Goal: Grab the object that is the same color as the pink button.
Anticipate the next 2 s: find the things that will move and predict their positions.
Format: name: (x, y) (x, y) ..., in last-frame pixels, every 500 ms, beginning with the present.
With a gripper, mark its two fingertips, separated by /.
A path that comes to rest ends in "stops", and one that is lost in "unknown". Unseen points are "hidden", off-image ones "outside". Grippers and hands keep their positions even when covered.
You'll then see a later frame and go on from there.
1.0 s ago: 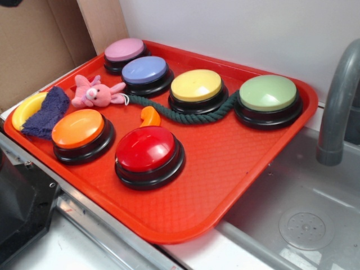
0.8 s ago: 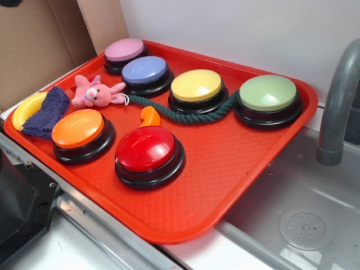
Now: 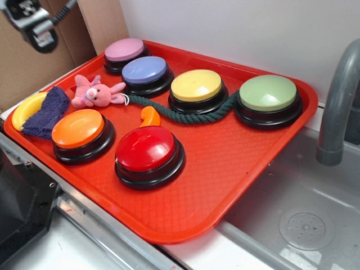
robot's right gripper: (31, 28)/(50, 44) (78, 51)/(87, 68) (103, 75)/(111, 90) (117, 87)/(121, 105) (110, 96)/(114, 106)

